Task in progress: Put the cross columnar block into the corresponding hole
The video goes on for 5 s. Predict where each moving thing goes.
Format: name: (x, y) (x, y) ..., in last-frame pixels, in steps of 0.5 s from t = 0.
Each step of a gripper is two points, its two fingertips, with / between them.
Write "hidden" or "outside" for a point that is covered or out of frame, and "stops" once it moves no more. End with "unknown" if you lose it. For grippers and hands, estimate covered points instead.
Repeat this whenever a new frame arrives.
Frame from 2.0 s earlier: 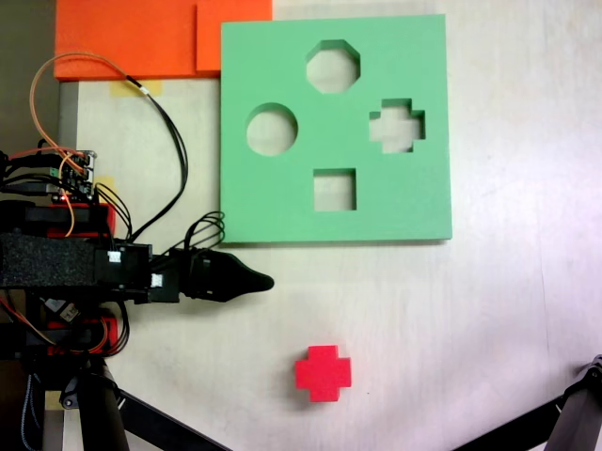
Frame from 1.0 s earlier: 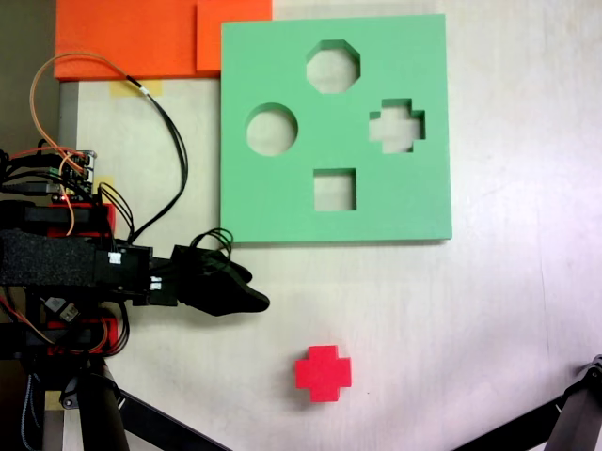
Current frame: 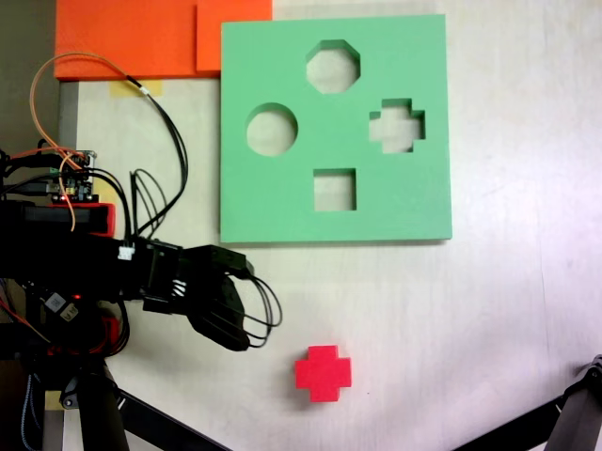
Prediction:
red cross-shaped block: (324, 374) (324, 374) (324, 374) (325, 370) (313, 372) (340, 274) (368, 176) (383, 129) (393, 118) stops
black robot gripper: (252, 272)/(246, 346) (303, 329)/(294, 406) (325, 344)/(320, 428) (325, 344)/(321, 400) (306, 340)/(298, 400) (331, 240)/(323, 300) (356, 139)/(348, 200) (368, 98)/(361, 159) (378, 90)/(373, 148) stops

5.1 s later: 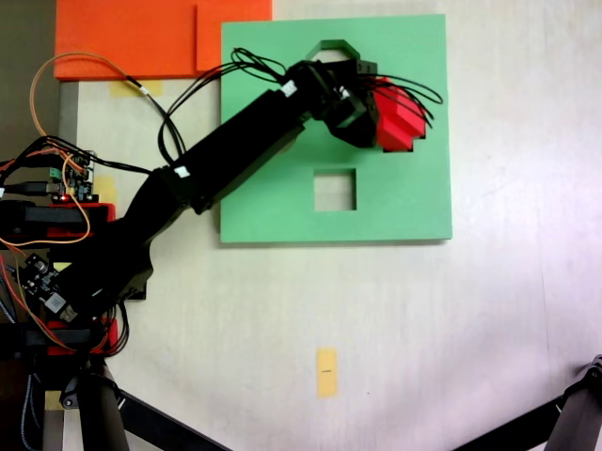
red cross-shaped block: (393, 115) (396, 116) (392, 116) (392, 116) (394, 117) (393, 118) (386, 119) (383, 126) (386, 125) (390, 122) (394, 121)
black robot gripper: (378, 86)/(373, 145) (383, 85)/(378, 144) (378, 86)/(371, 146) (379, 88)/(370, 147) (383, 90)/(373, 148) (383, 90)/(375, 149) (375, 88)/(367, 152) (378, 95)/(371, 155) (387, 93)/(385, 153) (390, 89)/(393, 149) (394, 87)/(399, 147)

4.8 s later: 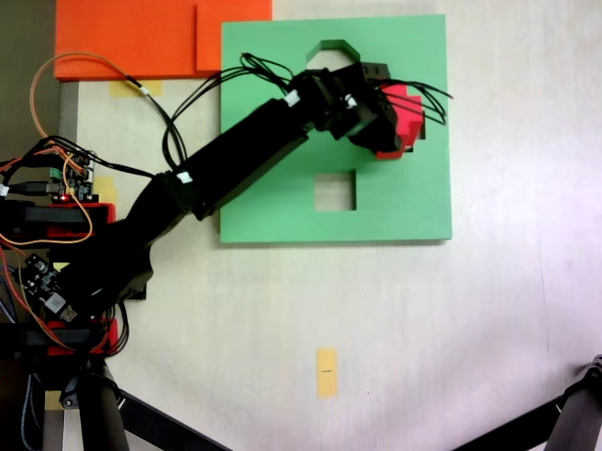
red cross-shaped block: (393, 121) (395, 121) (386, 97) (389, 98) (398, 105) (404, 103) (408, 111) (410, 112) (410, 113) (405, 113) (397, 116)
black robot gripper: (393, 87)/(398, 148) (395, 86)/(400, 147) (390, 63)/(398, 124) (396, 64)/(404, 125) (405, 71)/(414, 132) (411, 69)/(421, 130) (417, 76)/(424, 137) (419, 77)/(427, 138) (417, 79)/(426, 139) (405, 80)/(412, 140) (392, 85)/(396, 146)

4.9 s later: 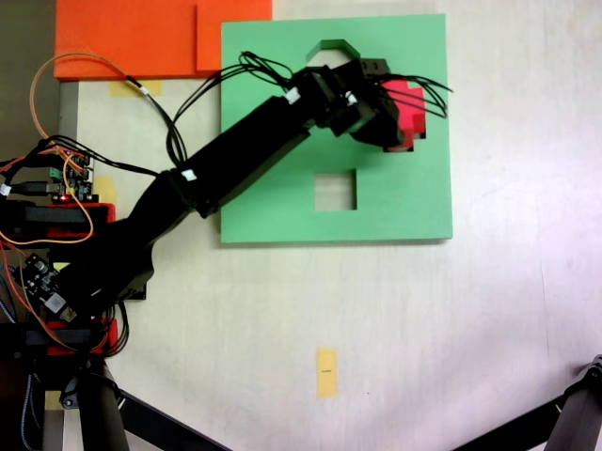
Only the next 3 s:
black robot gripper: (393, 83)/(399, 144) (387, 94)/(383, 154) (376, 86)/(385, 154) (366, 77)/(386, 153) (358, 148)/(378, 203) (339, 296)/(344, 297) (275, 279)/(278, 280)

